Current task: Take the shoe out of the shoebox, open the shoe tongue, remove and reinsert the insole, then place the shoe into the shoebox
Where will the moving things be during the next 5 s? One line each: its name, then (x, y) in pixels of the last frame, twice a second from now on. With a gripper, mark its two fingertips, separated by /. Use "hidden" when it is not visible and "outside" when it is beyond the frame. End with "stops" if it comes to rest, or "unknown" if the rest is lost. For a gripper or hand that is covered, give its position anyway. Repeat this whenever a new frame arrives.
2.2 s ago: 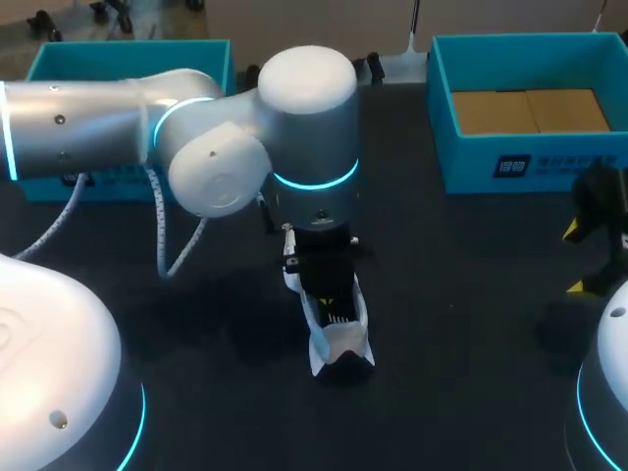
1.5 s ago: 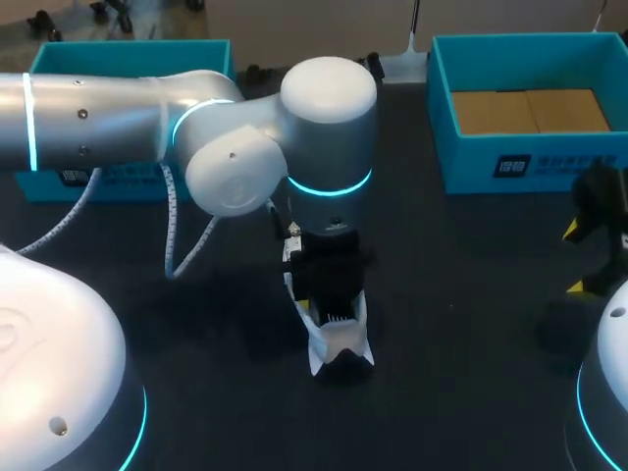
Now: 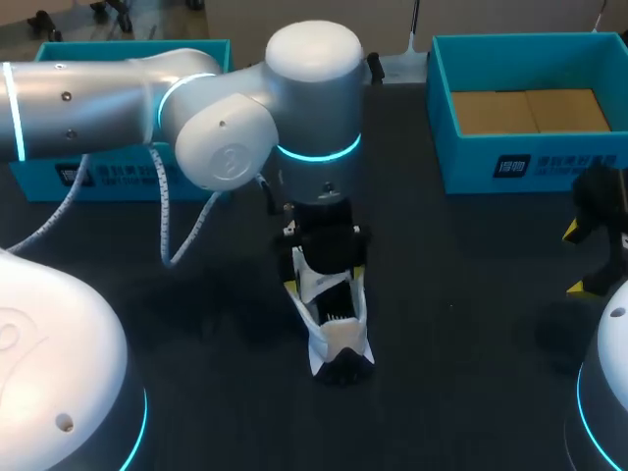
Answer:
robot's left gripper: (349, 277)/(297, 289) (344, 246)/(292, 262) (321, 240)/(300, 245) (329, 286)/(320, 288) (331, 284)/(316, 288) (337, 277)/(313, 285) (334, 258)/(283, 285) (328, 263)/(289, 301) (340, 285)/(325, 333) (340, 299)/(343, 352) (335, 316)/(342, 367)

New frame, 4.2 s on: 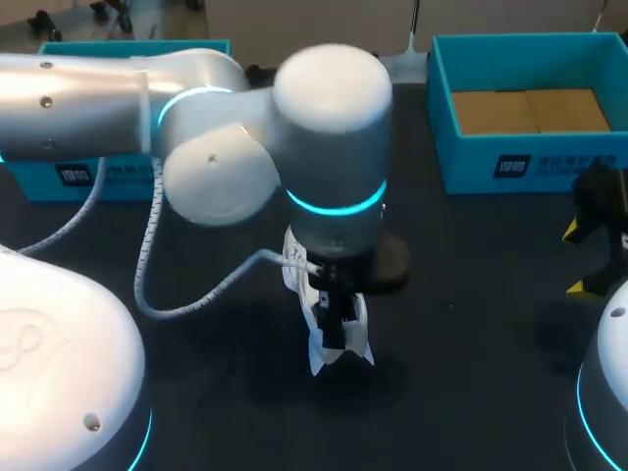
white and beige sneaker: (327, 305) (327, 305) (327, 305) (327, 305) (327, 305) (326, 303) (323, 283) (315, 236) (302, 187) (267, 124) (232, 62)
robot's left gripper: (339, 292)/(335, 344) (337, 302)/(343, 354) (338, 323)/(346, 373) (350, 338)/(357, 377) (346, 337)/(356, 375) (341, 342)/(349, 369) (342, 353)/(344, 362) (334, 324)/(335, 333) (294, 250)/(293, 258) (272, 181)/(269, 188) (225, 100)/(222, 107)

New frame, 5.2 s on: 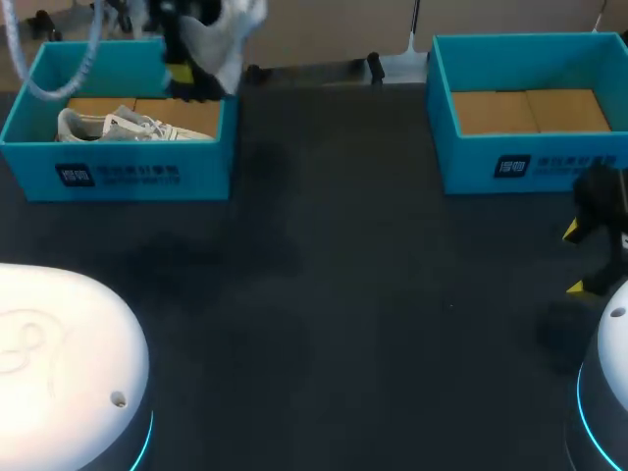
white and beige sneaker: (218, 37) (208, 27) (156, 18) (124, 11) (89, 7) (68, 4) (69, 4) (78, 7) (86, 9) (96, 20) (106, 31)
robot's left gripper: (189, 75)/(186, 81) (179, 58)/(176, 64) (133, 39)/(130, 45) (90, 18)/(86, 23) (67, 8)/(64, 14) (48, 10)/(45, 15) (24, 1)/(18, 5) (26, 7)/(18, 10) (18, 11)/(9, 12) (32, 37)/(24, 37) (34, 38)/(25, 38)

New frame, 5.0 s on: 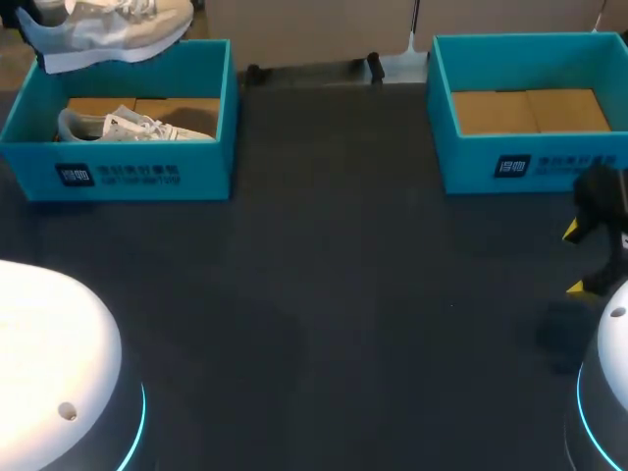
white and beige sneaker: (106, 31) (112, 41) (117, 51) (122, 62) (125, 72) (130, 78) (137, 84) (142, 89) (146, 93) stops
robot's left gripper: (34, 38)/(25, 38) (49, 61)/(41, 61) (51, 61)/(43, 61) (52, 61)/(44, 61) (54, 74)/(46, 73) (60, 75)/(52, 74) (67, 84)/(60, 83) (77, 91)/(69, 90) (83, 94)/(75, 93) (92, 90)/(71, 89) (102, 81)/(59, 80)

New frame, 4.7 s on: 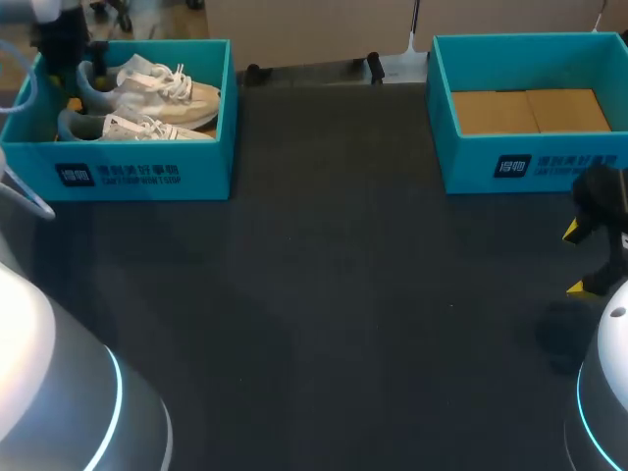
robot's left gripper: (96, 85)/(65, 85) (102, 77)/(59, 77) (90, 61)/(45, 63) (75, 62)/(29, 66) (67, 75)/(20, 80) (68, 81)/(20, 85) (76, 107)/(28, 108) (80, 120)/(33, 120) (86, 132)/(40, 131) (88, 141)/(44, 140) (88, 147)/(51, 146)

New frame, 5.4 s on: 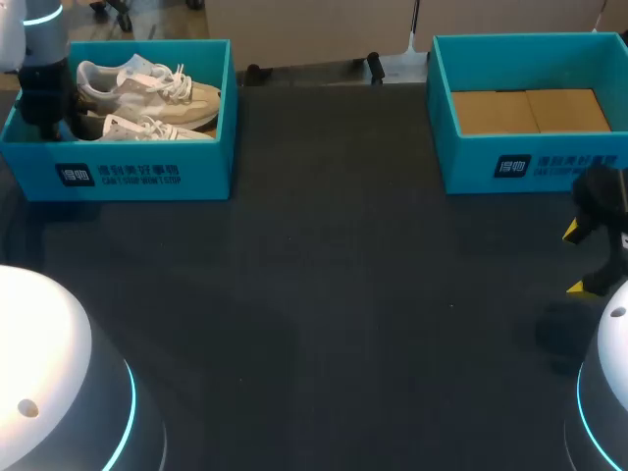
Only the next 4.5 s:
white sneaker with black logo: (134, 139) (132, 137) (130, 125) (120, 102) (114, 81) (105, 64) (101, 57) (126, 85) (144, 112) (174, 152)
robot's left gripper: (80, 150)/(59, 150) (69, 149)/(60, 149) (62, 140)/(53, 140) (51, 114)/(42, 115) (43, 92)/(33, 93) (26, 71)/(15, 72) (19, 65)/(8, 65) (35, 79)/(24, 79) (59, 120)/(46, 120) (74, 139)/(62, 140)

